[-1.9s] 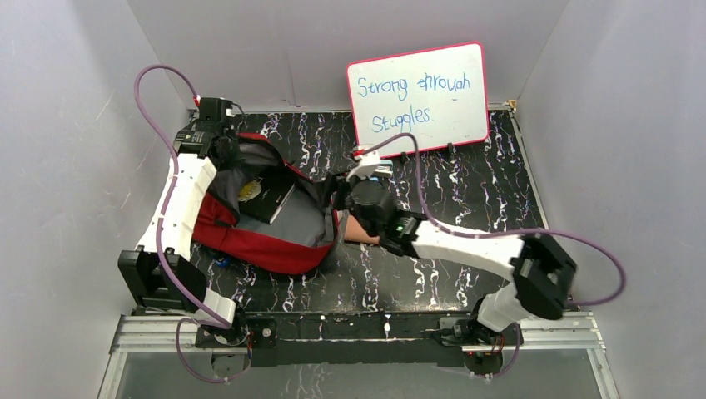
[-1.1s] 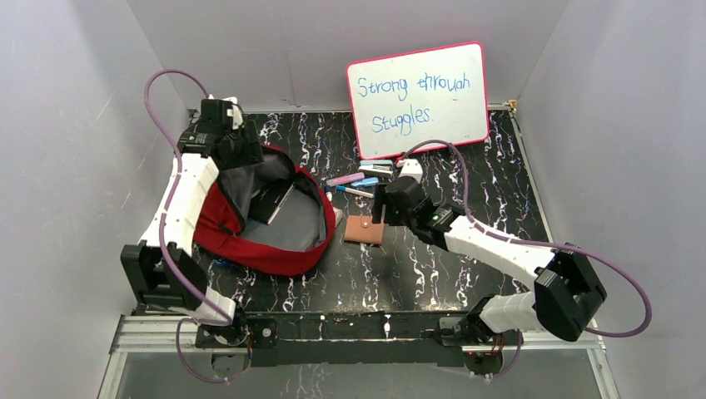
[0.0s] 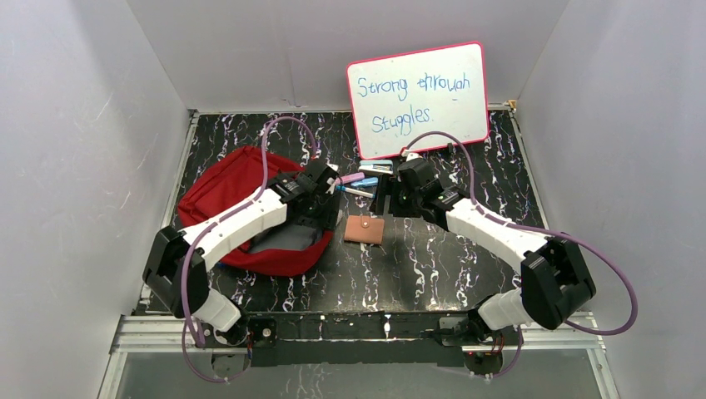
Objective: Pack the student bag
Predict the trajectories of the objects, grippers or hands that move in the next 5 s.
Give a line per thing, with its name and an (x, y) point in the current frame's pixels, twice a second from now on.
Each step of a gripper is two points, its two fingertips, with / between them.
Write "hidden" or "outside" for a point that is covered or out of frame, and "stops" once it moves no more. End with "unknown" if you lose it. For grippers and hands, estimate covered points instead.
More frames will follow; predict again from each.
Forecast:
floral Little Women book: (306, 228) (306, 228) (306, 228) (306, 228) (306, 228) (307, 228) (326, 223) (358, 213) (372, 214) (372, 220) (370, 226)
brown leather wallet: (364, 229) (364, 229) (364, 229) (364, 229) (364, 230) (364, 230) (371, 233) (384, 237) (388, 236) stops
left gripper: (333, 228)/(319, 225) (307, 215)/(301, 215) (291, 208)/(286, 208) (290, 209)/(285, 209) (292, 211)/(286, 211) (292, 212)/(287, 212) (294, 212)/(289, 212) (298, 212)/(292, 212) (327, 205)/(314, 209) (340, 201)/(336, 218) (344, 202)/(347, 225)
right gripper: (378, 193)/(374, 213) (363, 193)/(360, 212) (348, 194)/(344, 212) (339, 196)/(335, 213) (338, 203)/(335, 214) (339, 207)/(336, 214) (357, 201)/(354, 209) (388, 193)/(386, 201) (402, 196)/(400, 203) (401, 204)/(399, 211) (398, 211)/(396, 218)

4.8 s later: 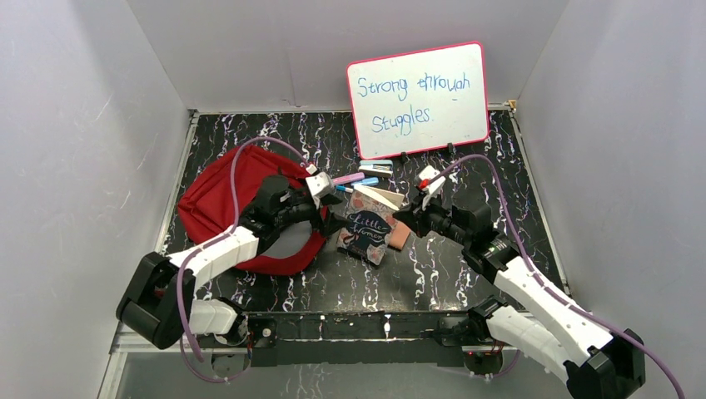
floral Little Women book: (370, 225) (370, 228) (370, 231) (365, 229) (361, 226) (360, 225) (360, 225) (357, 226) (355, 228) (356, 227) (361, 227)
left gripper: (343, 199)/(346, 224) (346, 206)/(348, 226) (349, 213)/(350, 229) (347, 214)/(346, 227) (346, 215)/(342, 226) (345, 215)/(340, 225) (344, 215)/(339, 225) (343, 216)/(338, 226) (342, 217)/(336, 226) (338, 218)/(331, 227) (324, 216)/(309, 228)
right gripper: (398, 211)/(396, 217) (399, 213)/(396, 219) (399, 215)/(396, 221) (393, 209)/(399, 219) (388, 202)/(401, 216) (378, 205)/(399, 220) (368, 209)/(389, 220) (365, 217)/(387, 227) (366, 217)/(385, 223) (375, 222)/(385, 228) (381, 222)/(387, 228)

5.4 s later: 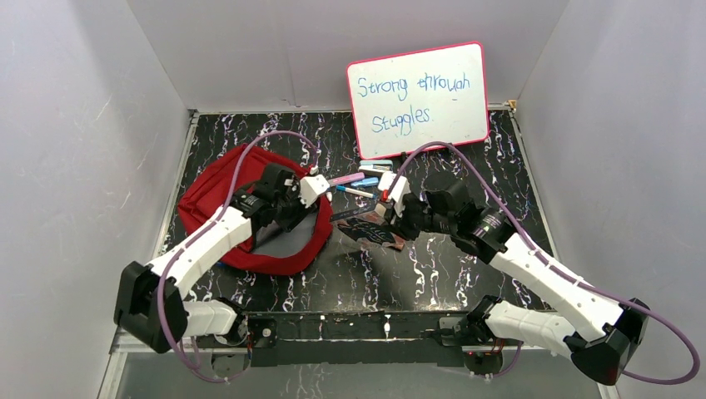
left gripper: (312, 214)/(291, 229) (314, 214)/(291, 228) (315, 212)/(293, 226) (312, 196)/(289, 209) (293, 151)/(274, 158) (305, 146)/(286, 158) (303, 154)/(284, 163) (297, 197)/(277, 200) (324, 221)/(305, 239) (328, 226)/(312, 239) (323, 222)/(313, 228)

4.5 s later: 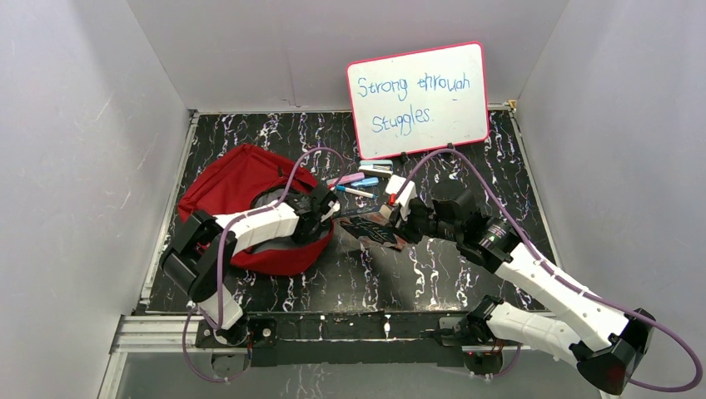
floral Little Women book: (370, 228) (369, 228) (364, 222) (350, 216) (334, 211) (313, 212) (292, 218) (286, 211) (278, 206) (264, 207) (256, 208)
left gripper: (329, 226)/(312, 239) (322, 221)/(313, 227) (317, 199)/(311, 202) (308, 189)/(302, 192) (298, 184)/(292, 186) (285, 179)/(280, 180) (277, 178)/(271, 179) (271, 179)/(266, 180) stops
right gripper: (390, 224)/(394, 230) (390, 224)/(393, 230) (384, 218)/(387, 224) (371, 212)/(371, 218) (355, 206)/(354, 213) (337, 207)/(335, 214) (316, 213)/(317, 220) (299, 206)/(301, 213) (285, 197)/(287, 204) (273, 199)/(274, 205) (267, 200)/(268, 207)

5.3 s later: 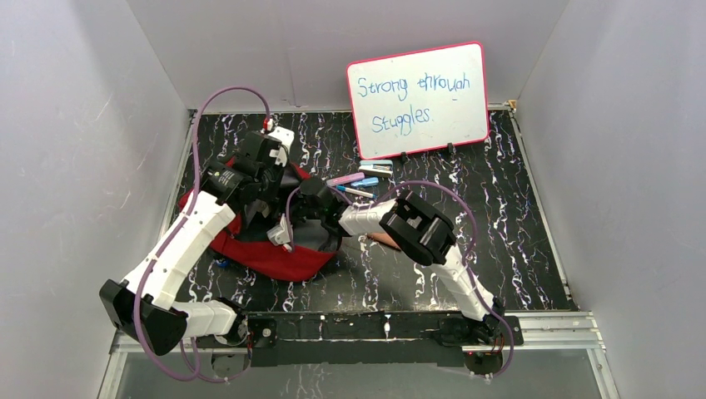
right gripper: (266, 202)/(267, 208) (271, 200)/(272, 211) (283, 198)/(284, 212) (269, 196)/(271, 209) (286, 206)/(290, 216) (292, 205)/(294, 215) (289, 204)/(291, 214) (285, 204)/(287, 214) (278, 201)/(280, 211) (292, 203)/(298, 216) (313, 208)/(324, 225)

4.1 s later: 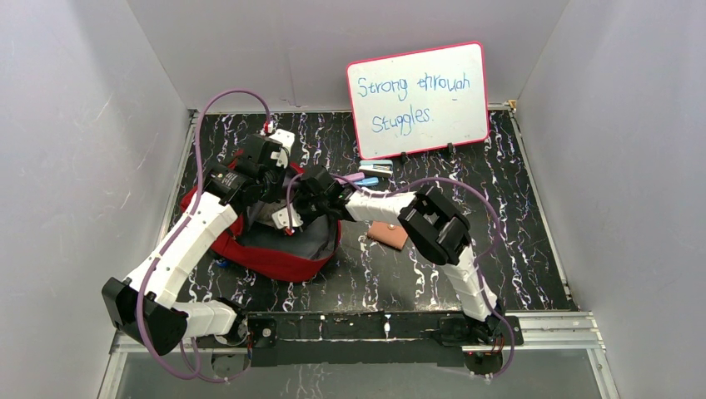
left gripper: (276, 196)/(270, 197) (275, 198)/(270, 199) (275, 200)/(269, 202) (283, 206)/(272, 206) (294, 215)/(274, 213) (287, 217)/(267, 215) (284, 215)/(266, 214) (284, 220)/(269, 219) (289, 228)/(272, 226) (288, 221)/(270, 219) (287, 215)/(268, 213)
right gripper: (276, 199)/(278, 209) (297, 205)/(305, 218) (319, 210)/(331, 227) (340, 209)/(353, 230) (351, 203)/(361, 226) (350, 204)/(359, 227) (349, 204)/(358, 228) (349, 205)/(357, 228) (348, 205)/(356, 228) (345, 205)/(348, 230) (341, 204)/(340, 231)

